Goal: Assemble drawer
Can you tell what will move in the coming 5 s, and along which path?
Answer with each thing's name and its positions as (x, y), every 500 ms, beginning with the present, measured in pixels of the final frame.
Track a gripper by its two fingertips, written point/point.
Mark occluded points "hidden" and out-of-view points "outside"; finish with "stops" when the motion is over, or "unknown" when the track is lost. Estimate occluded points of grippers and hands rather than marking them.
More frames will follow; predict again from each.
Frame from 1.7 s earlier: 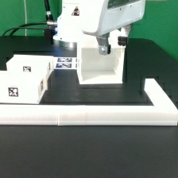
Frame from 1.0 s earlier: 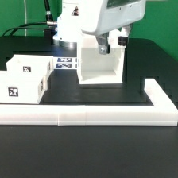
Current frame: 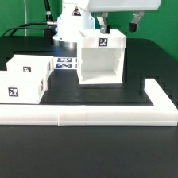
white drawer housing: (101, 57) (101, 57) (101, 57) (101, 57) (101, 57) (100, 57) (102, 62) (104, 70) (106, 74) (110, 72) (115, 69)
gripper: (107, 33)/(132, 31) (108, 34)/(133, 33) (109, 35)/(133, 35) (111, 37)/(131, 37) (117, 38)/(124, 38) (120, 38)/(123, 38) (122, 41)/(126, 41) (126, 47)/(129, 47) (129, 50)/(133, 51) (132, 51)/(136, 52) (133, 52)/(137, 54)

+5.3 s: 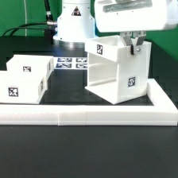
white drawer housing: (118, 68) (126, 69) (132, 74) (136, 77) (137, 78) stops
gripper: (131, 52)/(135, 54) (132, 53)/(135, 56) (137, 58)/(138, 62) (140, 62)/(142, 66) (139, 61)/(144, 64) (132, 53)/(144, 55) (124, 45)/(145, 46) (113, 40)/(147, 40) (99, 40)/(139, 37) (69, 43)/(107, 41) (49, 57)/(84, 56)

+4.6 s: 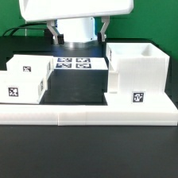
white drawer with knob: (19, 87) (19, 87) (19, 87) (19, 87) (19, 87) (20, 86) (22, 85) (28, 83) (42, 84) (55, 84) (58, 86)
gripper: (62, 44)/(100, 42) (45, 61)/(80, 59) (34, 74)/(67, 73) (30, 82)/(62, 81) (29, 88)/(55, 88) (36, 88)/(52, 89) (42, 87)/(51, 87) (51, 83)/(55, 84) (61, 82)/(64, 81) (68, 81)/(72, 79) (66, 82)/(70, 80)

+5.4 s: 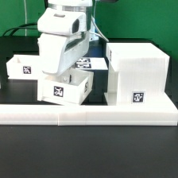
white drawer with knob: (65, 87) (73, 90) (73, 91) (78, 92) (82, 93) (83, 93) (80, 93) (68, 93) (75, 92) (75, 93) (79, 93)
gripper: (68, 83)/(70, 80) (71, 86)/(72, 83) (71, 86)/(72, 83) (73, 88)/(74, 84) (76, 89)/(77, 85) (77, 89)/(77, 86) (74, 90)/(75, 86) (64, 89)/(65, 86) (71, 88)/(72, 85) (70, 90)/(71, 87) (74, 90)/(74, 86)

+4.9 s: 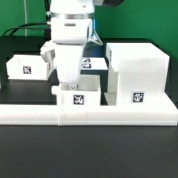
white drawer with knob: (78, 93) (82, 93) (85, 93) (87, 94) (88, 95) (90, 95) (89, 94) (89, 94) (89, 94) (89, 93) (87, 94)
gripper: (73, 90)/(74, 86) (75, 90)/(76, 87) (77, 91)/(78, 88) (79, 92)/(80, 88) (80, 92)/(81, 89) (81, 92)/(82, 88) (81, 92)/(82, 88) (81, 91)/(82, 88) (81, 90)/(82, 87) (81, 90)/(82, 86) (79, 91)/(80, 87)

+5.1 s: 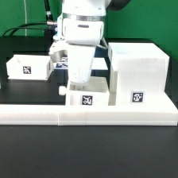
white drawer with knob: (87, 94) (85, 93) (88, 92) (90, 92) (93, 91) (94, 92) (94, 92) stops
gripper: (79, 91)/(80, 87) (77, 90)/(78, 87) (80, 89)/(81, 85) (82, 88)/(82, 85) (85, 89)/(85, 85) (86, 89)/(86, 86) stops

